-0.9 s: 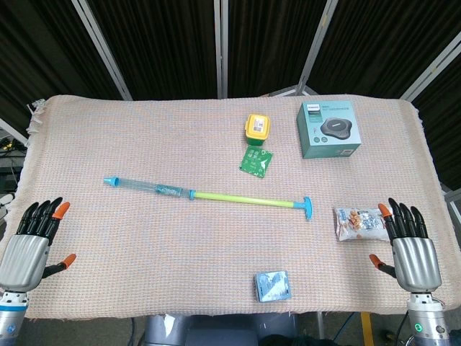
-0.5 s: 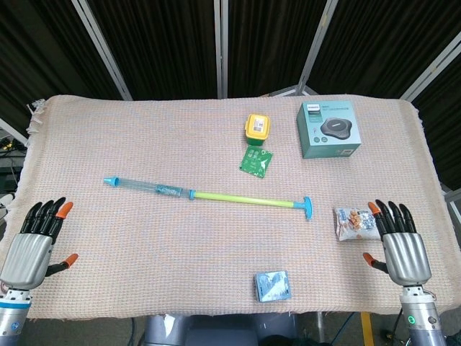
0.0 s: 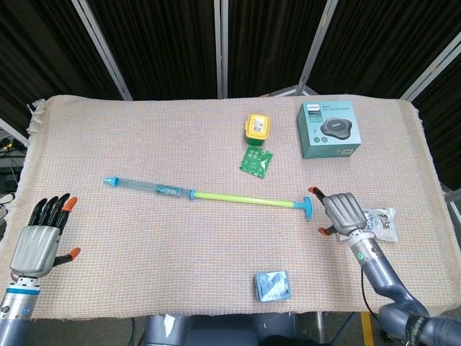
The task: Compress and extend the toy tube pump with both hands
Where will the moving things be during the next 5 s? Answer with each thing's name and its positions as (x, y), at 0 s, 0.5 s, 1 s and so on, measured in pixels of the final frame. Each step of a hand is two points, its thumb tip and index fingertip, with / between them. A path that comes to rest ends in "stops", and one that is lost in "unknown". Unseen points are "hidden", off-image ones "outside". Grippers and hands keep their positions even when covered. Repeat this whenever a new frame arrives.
blue and green toy tube pump: (207, 195) (207, 195) (207, 195) (207, 195) (207, 196) (210, 198) (214, 199) (218, 198) (220, 199) (222, 195) (224, 192)
left robot hand: (79, 249)/(76, 198) (80, 248)/(77, 198) (79, 248)/(76, 197) (79, 248)/(78, 198) (80, 249)/(79, 198) (96, 223)/(99, 175) (124, 207)/(132, 175) (137, 202)/(144, 180) (143, 200)/(147, 185) (151, 195)/(154, 184) (169, 194)/(173, 183)
right robot hand: (319, 229)/(310, 190) (294, 215)/(288, 191) (291, 210)/(287, 195) (295, 209)/(293, 198) (298, 209)/(296, 199) (300, 209)/(298, 200) (306, 208)/(304, 200) (309, 207)/(308, 199) (311, 206)/(310, 197) (304, 203)/(303, 195) (286, 201)/(285, 193)

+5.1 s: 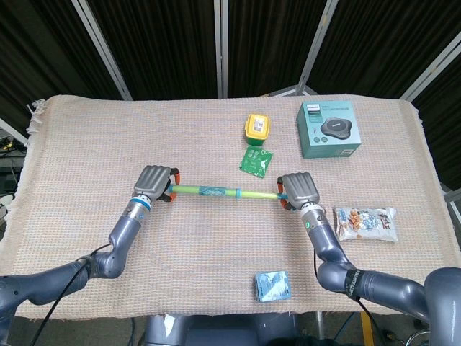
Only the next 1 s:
left robot hand: (174, 194)/(178, 183) (184, 197)/(187, 187) (170, 200)/(173, 152)
right robot hand: (282, 200)/(280, 192) (274, 201)/(272, 192) (294, 206)/(283, 161)

